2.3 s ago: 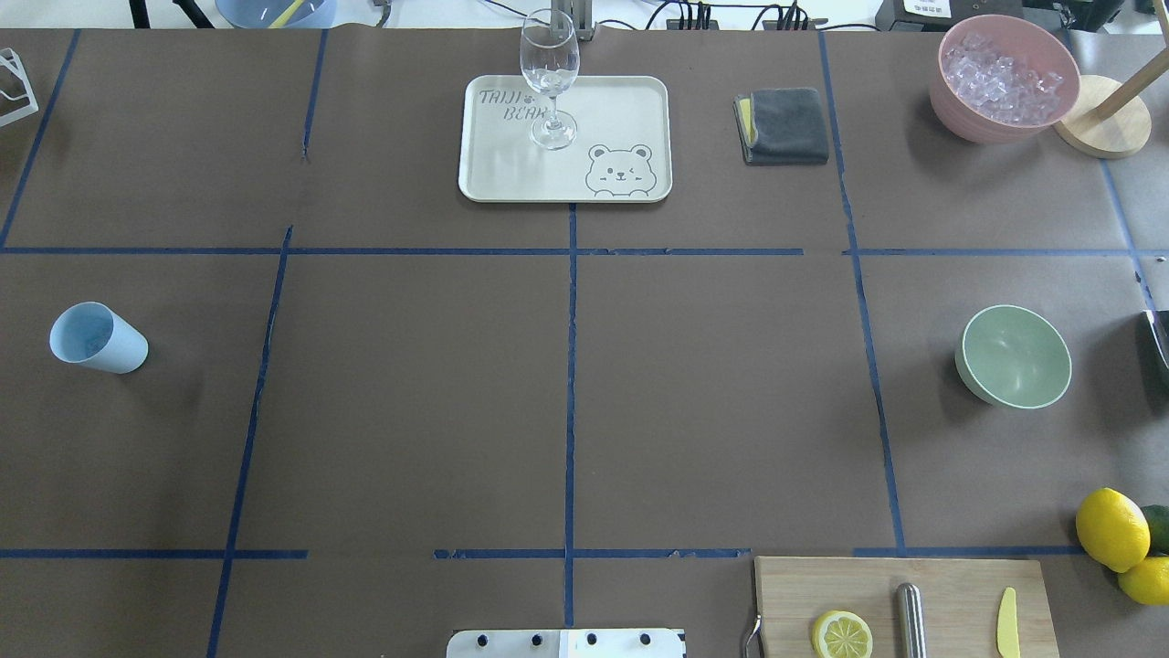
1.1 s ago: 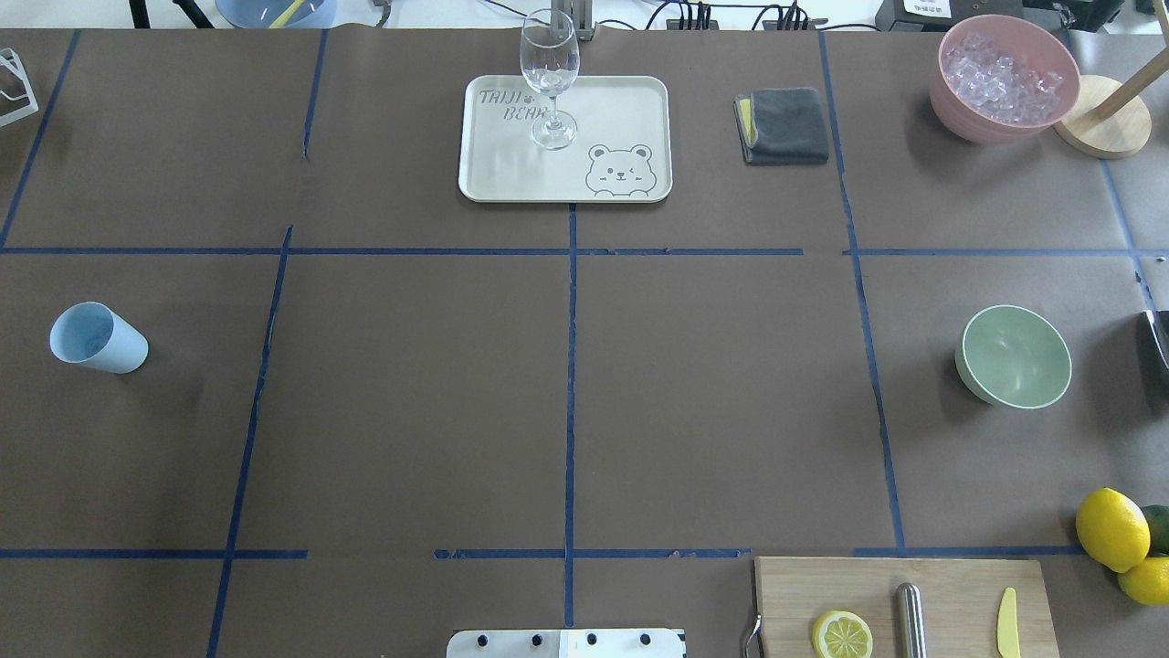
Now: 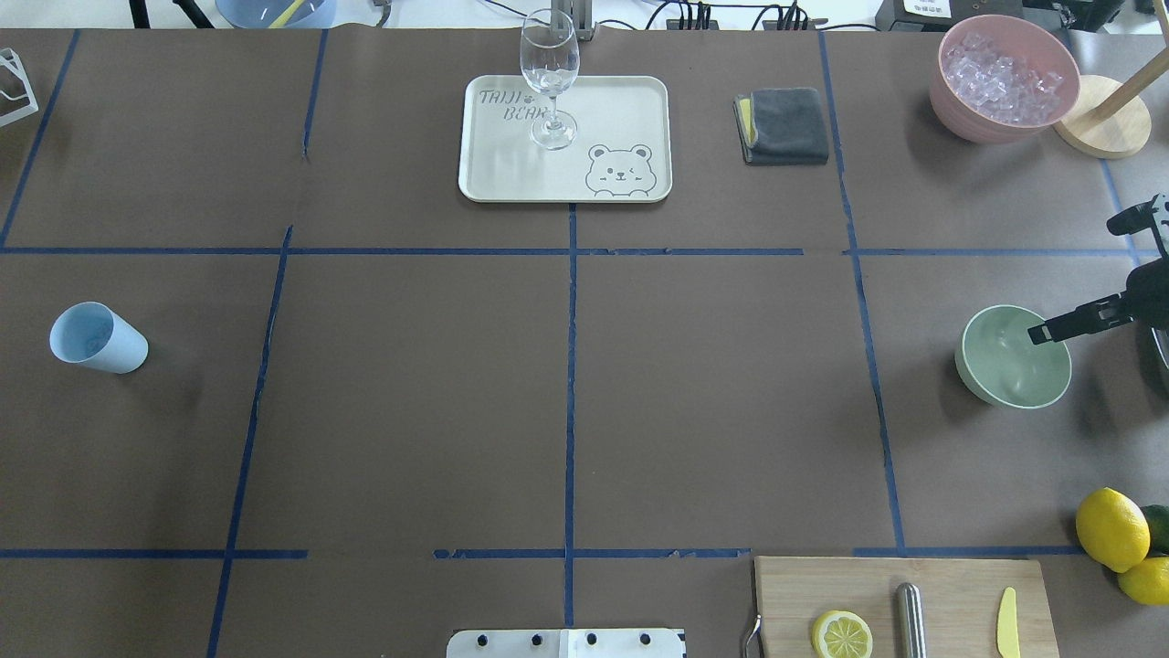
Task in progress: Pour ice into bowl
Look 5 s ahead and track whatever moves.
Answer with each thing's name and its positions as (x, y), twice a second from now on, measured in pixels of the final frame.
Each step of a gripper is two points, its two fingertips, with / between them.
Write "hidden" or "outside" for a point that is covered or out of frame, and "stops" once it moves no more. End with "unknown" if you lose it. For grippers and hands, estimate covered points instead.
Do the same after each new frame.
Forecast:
green bowl: (1014, 356) (929, 325) (845, 293) (688, 276) (505, 298) (424, 326) (417, 338) stops
robot's right gripper: (1034, 335)/(1082, 320) (1026, 335)/(1044, 329) (958, 290)/(960, 289) (721, 268)/(723, 268) (536, 299)/(538, 299) (472, 336)/(475, 336) (471, 327)/(515, 328) (622, 254)/(692, 245) (904, 199)/(965, 168) outside outside

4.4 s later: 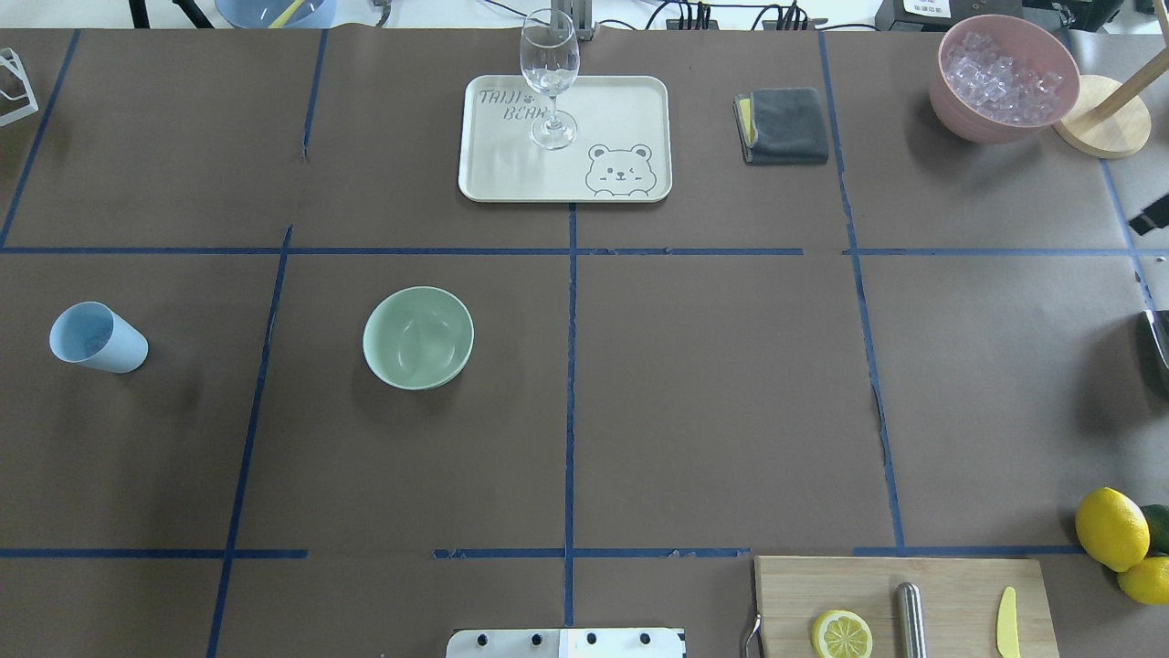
robot's left gripper: outside outside outside outside/(31, 293) (13, 334)/(78, 351) (47, 374)/(113, 383) (56, 353)/(124, 360) (76, 345)/(142, 351) (83, 339)/(149, 344) stops
robot's right gripper: (1138, 229)/outside outside stops

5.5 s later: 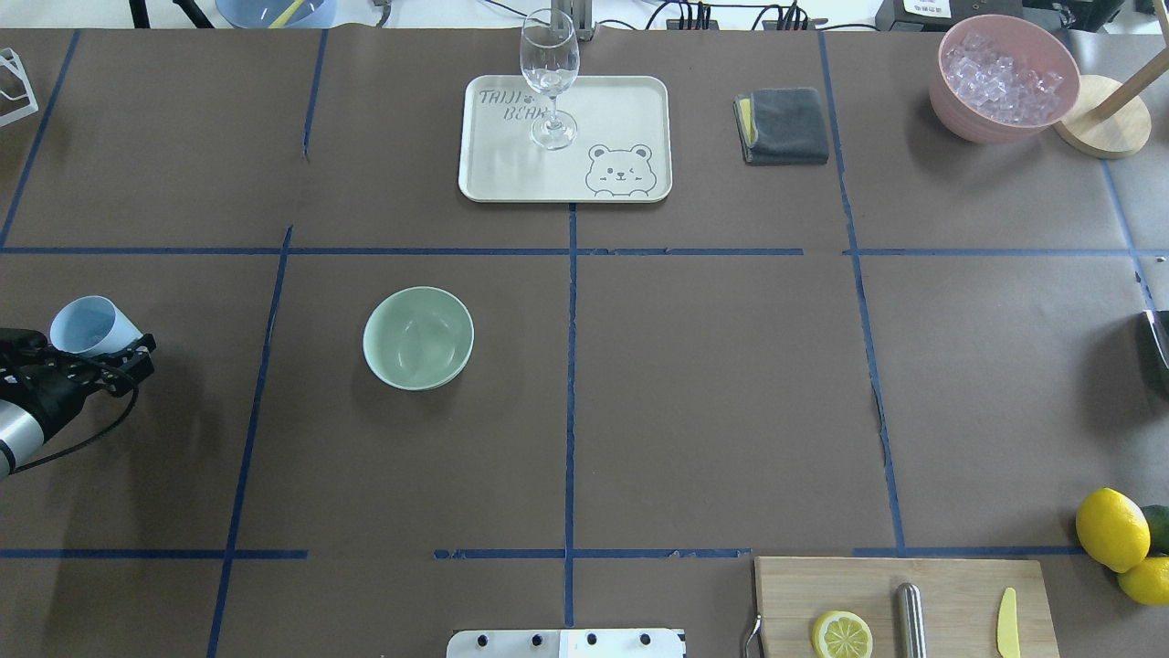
light blue cup: (97, 331) (97, 330) (101, 324) (122, 307) (164, 275) (177, 254) (222, 261) (292, 285) (341, 301) stops
ice cubes: hidden hidden hidden hidden (166, 286) (179, 263) (222, 267) (287, 289) (329, 303) hidden hidden
robot's left gripper: (85, 336)/(150, 341) (89, 335)/(151, 340) (98, 332)/(145, 336) (124, 304)/(172, 321) (168, 268)/(215, 294) (179, 242)/(226, 275) (198, 221)/(246, 253) (273, 245)/(310, 281) (328, 273)/(350, 311) (336, 270)/(346, 307) (332, 262)/(330, 296)

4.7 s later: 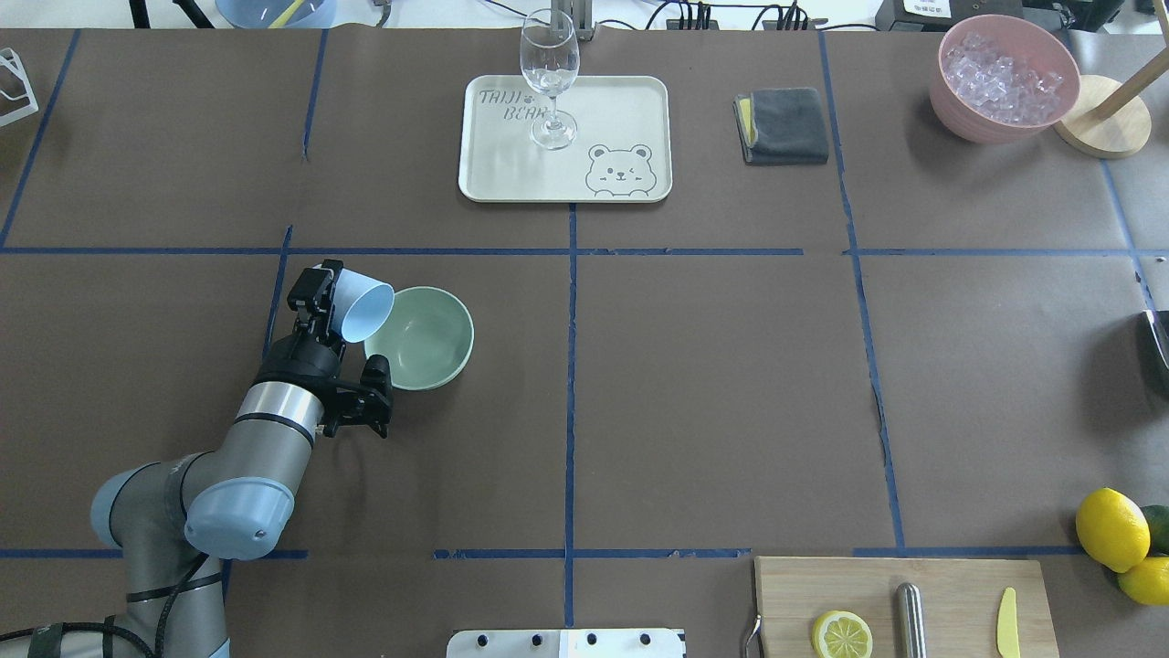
light blue cup: (354, 303) (343, 297) (338, 294) (340, 296) (340, 292) (341, 286) (350, 292) (344, 306) (327, 320) (293, 320) (182, 314)
ice cubes: hidden (363, 314) (447, 347) (429, 347) stops
robot's left gripper: (334, 267)/(340, 303) (332, 260)/(326, 293) (335, 260)/(320, 290) (337, 262)/(321, 291) (341, 259)/(320, 286) (340, 252)/(325, 280) (327, 247)/(334, 280) (330, 275)/(364, 315) (338, 303)/(381, 333) (312, 322)/(350, 336) (183, 310)/(224, 320)

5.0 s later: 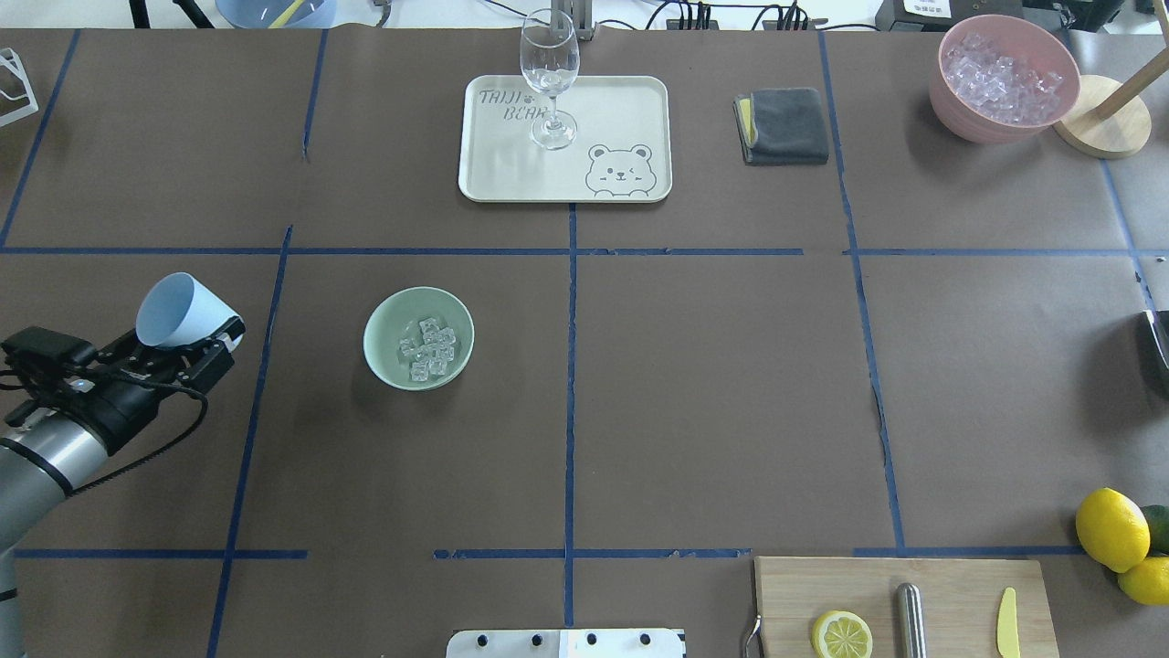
light blue cup: (188, 314) (109, 308) (51, 305) (62, 311) (83, 326) (96, 335) stops
robot's left gripper: (196, 313)/(236, 323) (84, 300)/(131, 306) (54, 303)/(103, 307) (62, 310)/(111, 314) (84, 323)/(132, 329) (80, 332)/(143, 340) (76, 332)/(142, 341) (77, 330)/(144, 344) (60, 313)/(129, 329) (31, 266)/(103, 291) outside/(7, 255)

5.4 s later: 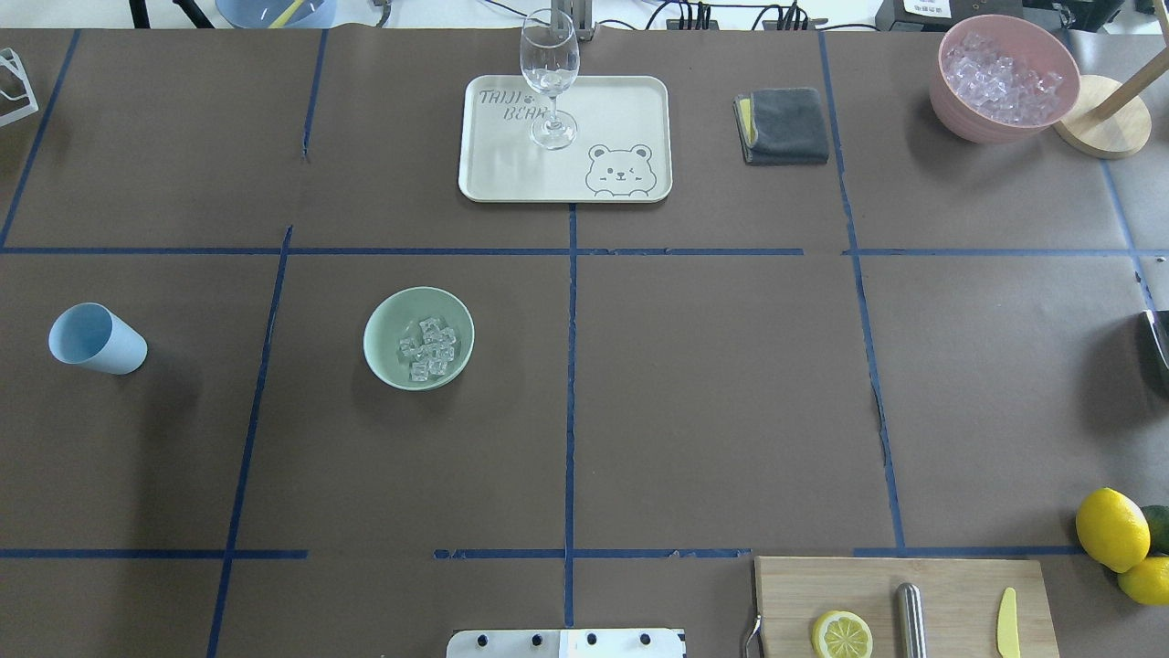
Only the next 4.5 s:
green bowl: (418, 338) (418, 338) (418, 338) (418, 338) (418, 338) (418, 338) (418, 338) (418, 338) (408, 316) (502, 270)
ice cubes: (427, 349) (427, 349) (427, 349) (427, 349) (427, 349) (427, 349) (427, 349) (427, 349) (414, 329) (501, 285)
robot's right gripper: outside outside outside (1033, 221)/(1093, 209) (773, 224)/(843, 221) (546, 236)/(620, 243) (441, 290)/(511, 295) (446, 328)/(492, 330) (460, 322)/(463, 323) (530, 272)/(533, 272)

